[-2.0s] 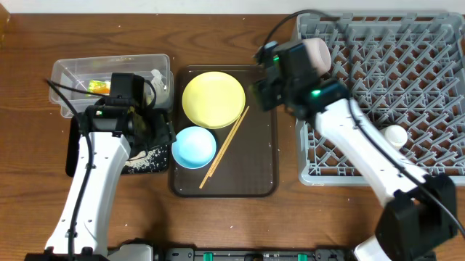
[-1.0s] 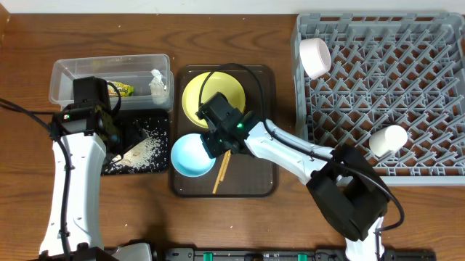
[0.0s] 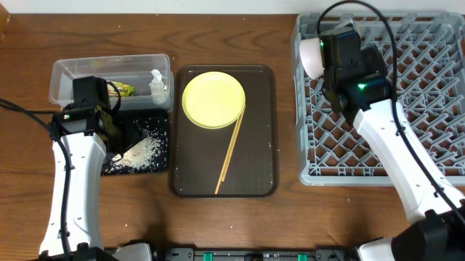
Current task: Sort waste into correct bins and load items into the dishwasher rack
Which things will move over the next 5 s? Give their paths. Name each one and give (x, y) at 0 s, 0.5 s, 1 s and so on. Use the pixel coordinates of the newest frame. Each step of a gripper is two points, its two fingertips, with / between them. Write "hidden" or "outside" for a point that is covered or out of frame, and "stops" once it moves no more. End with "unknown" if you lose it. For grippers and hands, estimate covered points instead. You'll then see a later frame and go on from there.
light blue bowl: hidden hidden (352, 89) (332, 99) (319, 109) stops
yellow plate: (214, 100) (214, 100) (214, 100) (214, 100) (214, 100) (214, 100) (212, 100) (212, 103) (255, 83) (326, 47) (372, 38)
robot's right gripper: (372, 61)/(372, 61) (366, 75)/(366, 75) (350, 75)/(350, 75) (319, 86)/(323, 82) (269, 77)/(288, 67) (235, 88)/(250, 82) (240, 95)/(243, 94) (243, 96)/(243, 96) (262, 60)/(262, 60) (366, 12)/(366, 12) (418, 11)/(418, 11)

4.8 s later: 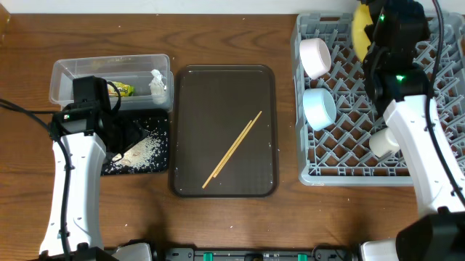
yellow plate: (367, 33) (381, 44) (379, 55) stops
wooden chopstick: (227, 154) (227, 154) (227, 154) (227, 154) (227, 154) (226, 154) (224, 153) (222, 151) (220, 151) (218, 151) (215, 152)
wooden chopstick: (238, 144) (238, 144) (238, 144) (238, 144) (238, 144) (236, 143) (235, 141) (234, 141) (234, 141) (245, 134) (265, 123)
robot's right gripper: (411, 6)/(411, 6) (411, 25)/(411, 25) (385, 41)/(385, 41) (335, 47)/(359, 41) (264, 100)/(282, 97) (232, 148)/(247, 146) (236, 150)/(247, 149) (233, 126)/(243, 126) (235, 135)/(246, 134) (243, 140)/(245, 139) (261, 130)/(261, 130)

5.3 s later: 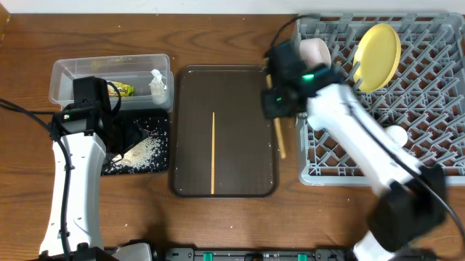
wooden chopstick: (213, 153) (213, 153) (213, 153) (213, 153) (213, 153) (220, 150) (227, 147) (250, 140) (295, 127) (340, 114) (351, 117)
wooden chopstick: (276, 117) (316, 120) (356, 123) (346, 134) stops
robot's right gripper: (277, 105)/(277, 105) (349, 106)/(349, 106) (355, 114)/(355, 114) (347, 111)/(364, 109) (274, 92)/(293, 86) (213, 145)/(228, 137) (219, 158)/(226, 154) (247, 147)/(247, 147) (293, 94)/(293, 94) (360, 105)/(360, 105) (341, 109)/(365, 108)

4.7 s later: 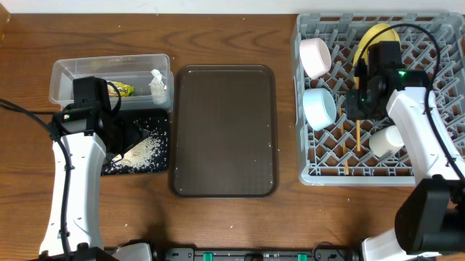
wooden chopstick: (357, 109) (347, 122) (343, 128) stops
robot's left gripper: (112, 154)/(139, 134) (122, 139)/(154, 124) (139, 149)/(175, 143) (126, 154)/(167, 153) (124, 157)/(166, 157) stops
robot's right gripper: (357, 111)/(358, 111) (332, 98)/(361, 98) (333, 99)/(369, 102) (347, 127)/(389, 126) (348, 160)/(389, 161) (349, 162)/(392, 163) (357, 147)/(403, 145) (342, 148)/(383, 146) stops

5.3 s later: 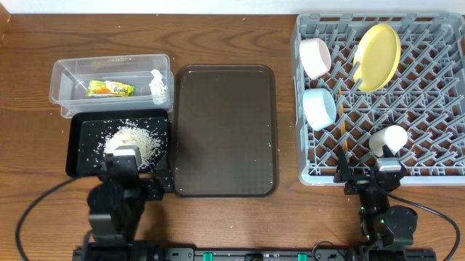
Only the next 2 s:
robot's left gripper: (129, 155)/(168, 155) (127, 144)/(167, 146) (130, 149)/(169, 149) stops

